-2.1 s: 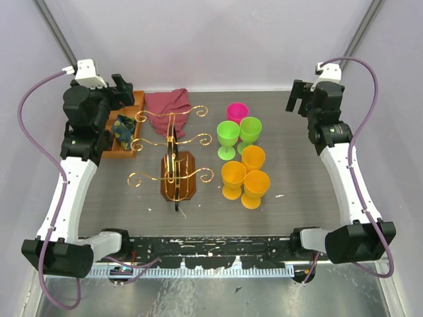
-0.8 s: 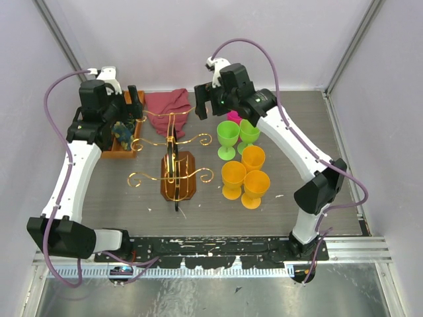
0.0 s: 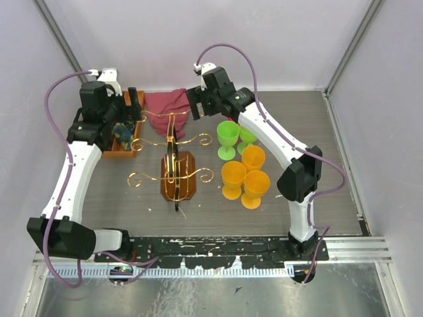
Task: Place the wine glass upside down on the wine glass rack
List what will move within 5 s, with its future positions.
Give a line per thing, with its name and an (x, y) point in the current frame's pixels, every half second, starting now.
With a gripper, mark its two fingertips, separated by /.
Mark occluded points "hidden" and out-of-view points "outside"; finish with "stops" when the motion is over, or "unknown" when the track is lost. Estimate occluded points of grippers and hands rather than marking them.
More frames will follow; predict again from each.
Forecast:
gold wire glass rack with wooden base: (172, 158) (178, 153) (188, 140) (199, 125) (203, 117) stops
pink wine glass: (237, 119) (237, 119) (237, 119) (237, 119) (237, 119) (237, 119) (237, 119) (237, 119) (237, 119) (237, 118) (250, 104)
robot's left gripper: (116, 108)/(140, 107) (118, 109)/(142, 109) (116, 95)/(140, 96) (117, 91)/(141, 92) (117, 90)/(141, 91) (120, 89)/(143, 89) (126, 63)/(149, 62) (139, 59)/(159, 56) (140, 61)/(160, 58) (139, 65)/(158, 61) (139, 59)/(157, 54)
robot's right gripper: (193, 113)/(215, 105) (194, 105)/(216, 96) (205, 89)/(227, 83) (210, 76)/(232, 72) (216, 67)/(238, 64) (215, 71)/(237, 66) (238, 71)/(262, 69) (252, 101)/(272, 101) (243, 110)/(259, 109) (245, 110)/(247, 110) (259, 107)/(259, 107)

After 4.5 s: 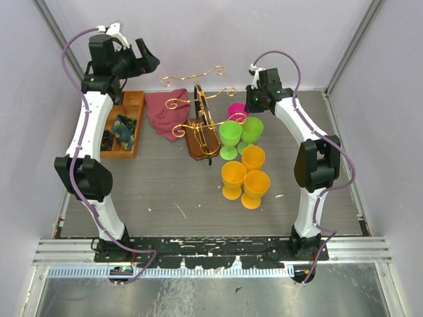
pink wine glass: (237, 118) (250, 104) (251, 83) (216, 44) (173, 54) (174, 51) (174, 49) (173, 50) (170, 47) (164, 49) (157, 52)
robot's left gripper: (139, 65)/(158, 61) (139, 59)/(157, 54) (140, 48)/(153, 35) (155, 57)/(158, 38) (156, 56)/(156, 39) (143, 43)/(143, 27) (132, 35)/(131, 24) (115, 27)/(124, 22) (117, 40)/(125, 35) (142, 55)/(146, 41) (151, 54)/(149, 38)
robot's right gripper: (245, 110)/(247, 110) (258, 107)/(258, 107) (275, 66)/(275, 66) (237, 39)/(237, 39) (193, 52)/(193, 52) (191, 55)/(191, 55) (192, 47)/(192, 47) (191, 49)/(191, 49) (189, 46)/(189, 46) (184, 45)/(184, 45) (179, 50)/(179, 50)

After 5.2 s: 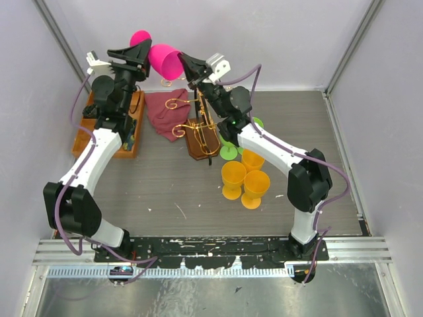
pink wine glass: (157, 55) (155, 44) (158, 40) (147, 62) (145, 87) (161, 105) (173, 102) (176, 96) (176, 93) (175, 89) (179, 92)
robot's left gripper: (151, 49)/(149, 39) (146, 33)/(146, 33) (148, 26)/(148, 26) (138, 41)/(138, 41) (144, 80)/(144, 80) (160, 99)/(160, 99) (173, 89)/(173, 89) (175, 87)/(175, 87) (175, 85)/(175, 85) (172, 78)/(172, 78) (178, 85)/(178, 85)
robot's right gripper: (178, 54)/(178, 54) (180, 54)/(182, 52) (179, 66)/(203, 52) (234, 39)/(265, 30) (271, 66)/(300, 58) (265, 72)/(293, 64) stops

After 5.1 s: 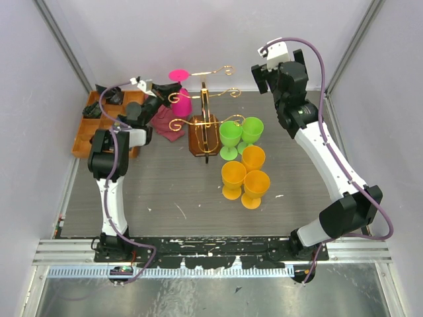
green wine glass: (251, 135) (251, 135) (251, 135) (251, 135) (251, 135) (251, 135) (251, 135) (252, 135) (264, 113) (264, 68) (228, 48)
robot's left gripper: (178, 83)/(178, 83) (180, 81)/(180, 81) (172, 83)/(172, 83) (174, 86)/(174, 86) (174, 95)/(179, 98) (161, 101)/(167, 104) (151, 89)/(162, 95) (143, 78)/(156, 83) (134, 70)/(151, 71) (144, 75)/(155, 70) (154, 49)/(159, 35)
robot's right gripper: (267, 74)/(294, 64) (267, 77)/(294, 67) (266, 80)/(293, 70) (266, 82)/(292, 72) (263, 87)/(289, 78) (267, 102)/(293, 99) (261, 122)/(283, 119) (262, 128)/(267, 127) (279, 107)/(279, 107) (282, 55)/(282, 55) (242, 45)/(242, 45)

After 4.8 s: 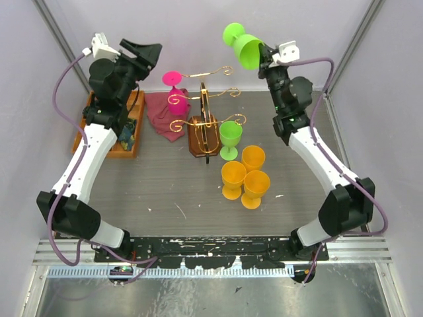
green wine glass: (243, 46) (195, 51) (186, 54) (176, 56) (173, 61) (173, 61) (173, 60) (173, 60) (170, 55) (149, 58) (142, 98)
robot's left gripper: (151, 55)/(159, 45) (162, 52)/(161, 36) (172, 56)/(170, 41) (171, 57)/(170, 45) (170, 60)/(169, 49) (168, 54)/(167, 50) (167, 52)/(167, 48) (168, 50)/(167, 47) (163, 41)/(163, 41) (136, 40)/(136, 40) (138, 87)/(138, 87)
robot's right gripper: (260, 44)/(260, 44) (215, 50)/(216, 50) (200, 55)/(200, 55) (195, 57)/(195, 57) (194, 62)/(194, 62) (195, 61)/(195, 61) (196, 61)/(196, 61) (195, 62)/(195, 62) (190, 69)/(196, 64) (190, 77)/(210, 64) (216, 70)/(241, 60)

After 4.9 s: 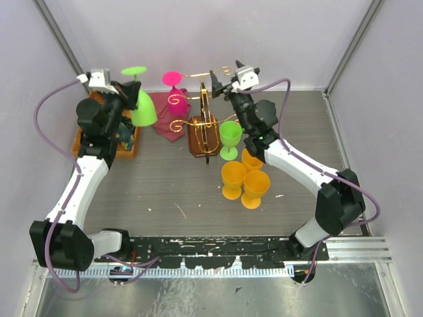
green wine glass: (140, 96) (155, 109) (170, 121) (176, 116) (181, 111) (174, 113) (177, 114) stops
robot's left gripper: (137, 81)/(137, 81) (154, 112)/(154, 112) (171, 109)/(171, 109) (180, 104)/(180, 104) (181, 99)/(181, 99) (172, 102)/(172, 102) (176, 102)/(176, 102) (176, 104)/(182, 106) (162, 120)/(173, 122) (125, 105)/(145, 104) (117, 83)/(139, 81)
robot's right gripper: (212, 70)/(236, 61) (231, 70)/(257, 61) (235, 72)/(261, 62) (237, 74)/(264, 63) (240, 73)/(267, 63) (240, 73)/(267, 63) (239, 74)/(266, 64) (239, 78)/(265, 67) (246, 84)/(272, 78) (254, 113)/(280, 111) (256, 144)/(279, 143)

